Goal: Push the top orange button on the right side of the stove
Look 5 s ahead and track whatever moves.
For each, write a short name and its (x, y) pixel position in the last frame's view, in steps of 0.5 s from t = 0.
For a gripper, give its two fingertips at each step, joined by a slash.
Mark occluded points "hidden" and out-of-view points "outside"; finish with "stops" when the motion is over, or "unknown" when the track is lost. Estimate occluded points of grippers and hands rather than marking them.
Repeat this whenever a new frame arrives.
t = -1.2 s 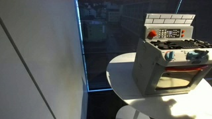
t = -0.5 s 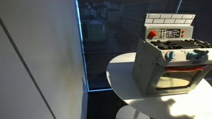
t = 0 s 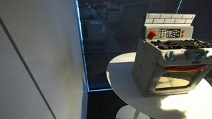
black robot gripper: outside outside (203, 34)/(211, 35) (198, 33)/(211, 35) (197, 33)/(211, 35) (193, 32)/(210, 33) (190, 32)/(207, 33) (187, 32)/(204, 33) (186, 32)/(202, 33) (185, 32)/(201, 33) (184, 32)/(201, 33)

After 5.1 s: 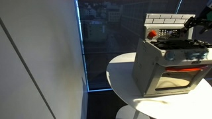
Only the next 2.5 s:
black robot gripper: (184, 32)/(200, 33) (183, 32)/(199, 33) (184, 32)/(200, 33) (186, 31)/(203, 32) (195, 33)/(211, 34) outside

